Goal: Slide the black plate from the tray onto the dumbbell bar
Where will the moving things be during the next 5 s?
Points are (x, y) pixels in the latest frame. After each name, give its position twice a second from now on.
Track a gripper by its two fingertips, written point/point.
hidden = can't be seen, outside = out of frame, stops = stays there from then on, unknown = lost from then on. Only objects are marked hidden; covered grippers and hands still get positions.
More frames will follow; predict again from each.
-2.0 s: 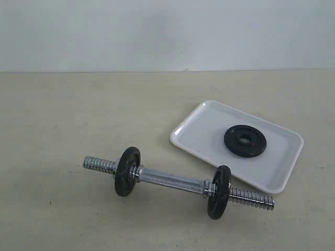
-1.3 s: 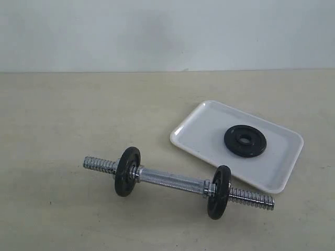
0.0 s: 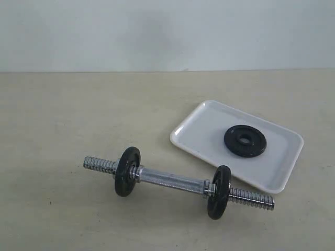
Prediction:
robot's right gripper: outside outside outside outside outside outside outside outside outside outside (290, 51)/(290, 51)

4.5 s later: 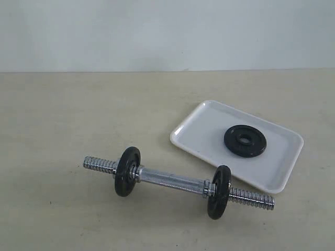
robot's left gripper: outside outside outside outside outside outside (37, 69)/(41, 78) (142, 103)/(152, 146) (202, 142)/(205, 189) (198, 171)/(191, 217) (196, 170)/(189, 215)
robot's right gripper: outside (290, 51)/(290, 51) (281, 59)/(281, 59) (279, 61)/(279, 61) (268, 74)/(268, 74) (266, 76)/(266, 76) (285, 53)/(285, 53) (301, 45)/(302, 44) (266, 70)/(302, 67) (270, 68)/(308, 66) (270, 68)/(308, 66)

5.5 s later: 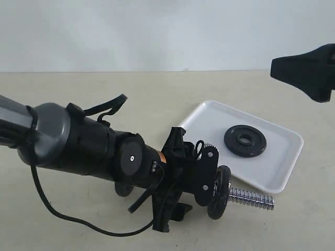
chrome dumbbell with black plates: (175, 183) (175, 183) (175, 183) (175, 183) (175, 183) (175, 183) (175, 183) (175, 184) (172, 189) (166, 197) (165, 199)
robot's left gripper: (195, 168)/(189, 211) (196, 164)/(191, 206) (196, 165)/(192, 204) (195, 174)/(193, 208) (205, 187)/(202, 220) (205, 186)/(202, 218) (200, 182)/(198, 213) (199, 192)/(198, 206) (199, 192)/(198, 207) (196, 196)/(196, 211) (196, 199)/(197, 215)

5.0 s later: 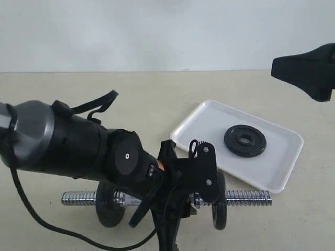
chrome dumbbell with black plates: (165, 199) (168, 190) (161, 177) (153, 158) (151, 155) (148, 153) (148, 151) (148, 152) stops
robot's left gripper: (196, 199)/(197, 215) (199, 186)/(200, 202) (187, 172)/(189, 187) (174, 146)/(178, 160) (172, 144)/(176, 158) (171, 143)/(175, 157) (170, 141)/(174, 155) (170, 142)/(174, 156) (170, 143)/(174, 157) stops
robot's right gripper: (271, 68)/(309, 66) (271, 68)/(309, 66) (272, 68)/(309, 65) (277, 73)/(307, 69) (261, 54)/(287, 55) outside outside (274, 81)/(294, 74) (250, 122)/(282, 104) (240, 150)/(267, 131) (229, 133)/(256, 115)

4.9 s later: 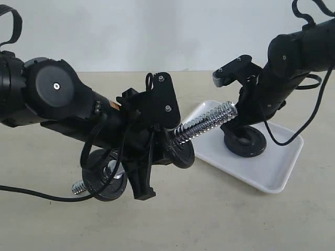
robot's right gripper: (230, 135)/(256, 116) (225, 142)/(262, 123) (232, 153)/(266, 130) (231, 151)/(265, 129) (228, 150)/(263, 129) (235, 147)/(273, 135) (228, 149)/(265, 141) (225, 141)/(265, 137) (227, 140)/(269, 139) (229, 140)/(271, 139) (229, 144)/(272, 143)

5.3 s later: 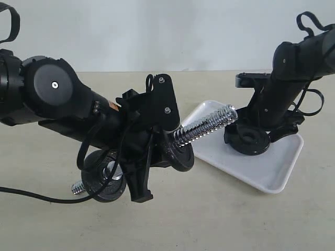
chrome dumbbell with black plates: (148, 156) (148, 156) (148, 156) (148, 156) (148, 156) (148, 156) (148, 156) (148, 156) (148, 156) (139, 152) (125, 146)
black weight plate: (249, 139) (249, 139) (249, 139) (252, 139) (254, 139) (256, 139) (257, 138) (259, 132) (266, 123) (266, 113) (259, 102)
robot's left gripper: (170, 148)/(172, 162) (170, 148)/(172, 162) (170, 148)/(172, 162) (169, 148)/(172, 162) (169, 148)/(172, 162) (169, 148)/(172, 162) (169, 148)/(172, 162) (169, 148)/(172, 162) (169, 148)/(172, 162) (165, 145)/(167, 159) (148, 138)/(151, 151)
robot's right gripper: (227, 143)/(270, 144) (226, 142)/(269, 143) (225, 141)/(267, 143) (232, 142)/(276, 144) (236, 145)/(281, 146) (239, 144)/(278, 145) (239, 144)/(276, 142) (242, 139)/(280, 133) (246, 127)/(284, 124) (255, 109)/(284, 121) (242, 85)/(262, 102)

